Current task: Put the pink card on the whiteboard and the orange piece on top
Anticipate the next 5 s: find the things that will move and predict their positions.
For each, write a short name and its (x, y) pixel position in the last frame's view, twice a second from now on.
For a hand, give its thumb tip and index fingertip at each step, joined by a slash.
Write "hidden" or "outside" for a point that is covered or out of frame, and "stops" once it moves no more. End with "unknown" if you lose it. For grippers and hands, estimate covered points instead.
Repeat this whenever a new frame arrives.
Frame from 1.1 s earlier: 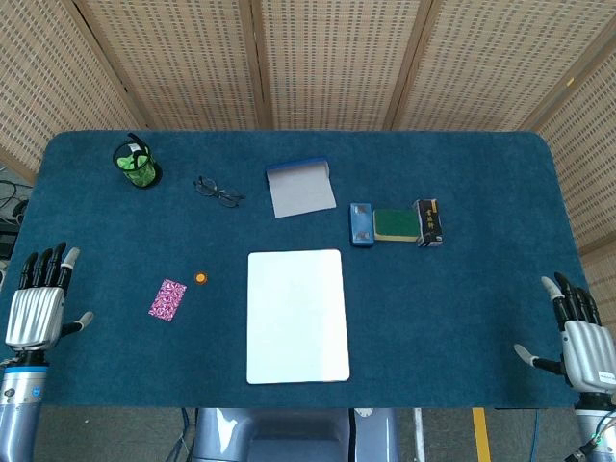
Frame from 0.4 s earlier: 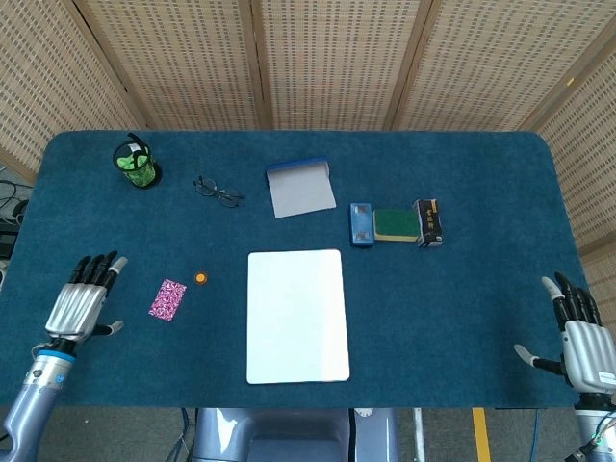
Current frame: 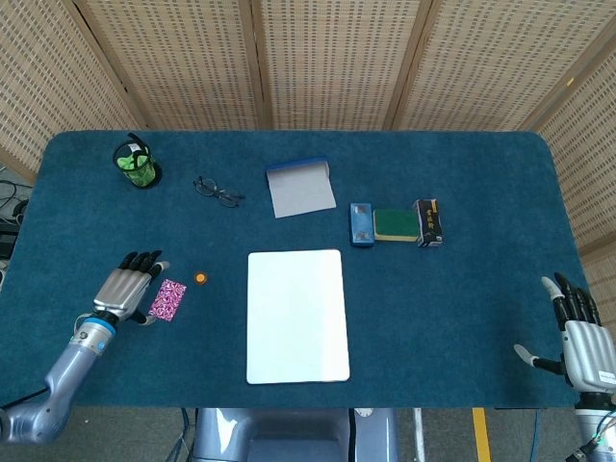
pink patterned card: (167, 299) (167, 299) (167, 299) (167, 301) (168, 302) (180, 299) (221, 294) (271, 297) (276, 292) stops
left robot hand: (154, 319)/(167, 264) (160, 322)/(173, 275) (160, 322)/(172, 277) (160, 322)/(171, 280) (160, 321)/(170, 283) (173, 317)/(183, 280) (213, 311)/(226, 274) (262, 314)/(275, 278) (262, 310)/(282, 254) (216, 294)/(229, 251) (195, 290)/(204, 261)

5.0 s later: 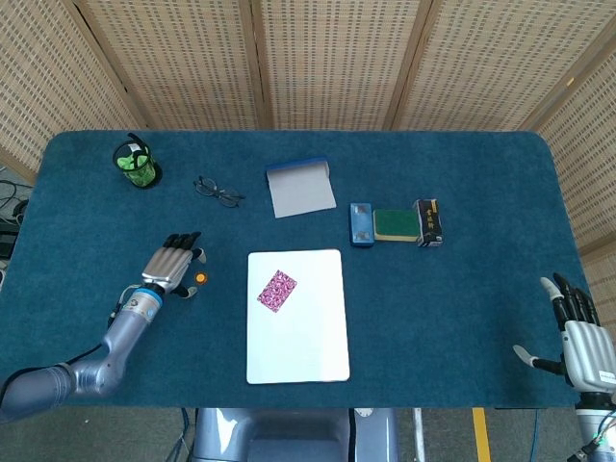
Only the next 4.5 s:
round orange piece: (200, 278) (200, 278) (200, 278) (200, 278) (201, 277) (206, 275) (243, 275) (273, 288) (278, 288) (278, 288)
left robot hand: (195, 290)/(204, 261) (195, 290)/(203, 264) (196, 288)/(203, 267) (197, 287)/(202, 268) (199, 285)/(204, 269) (203, 283)/(208, 268) (241, 283)/(245, 268) (267, 296)/(276, 279) (272, 298)/(283, 274) (269, 304)/(294, 250)

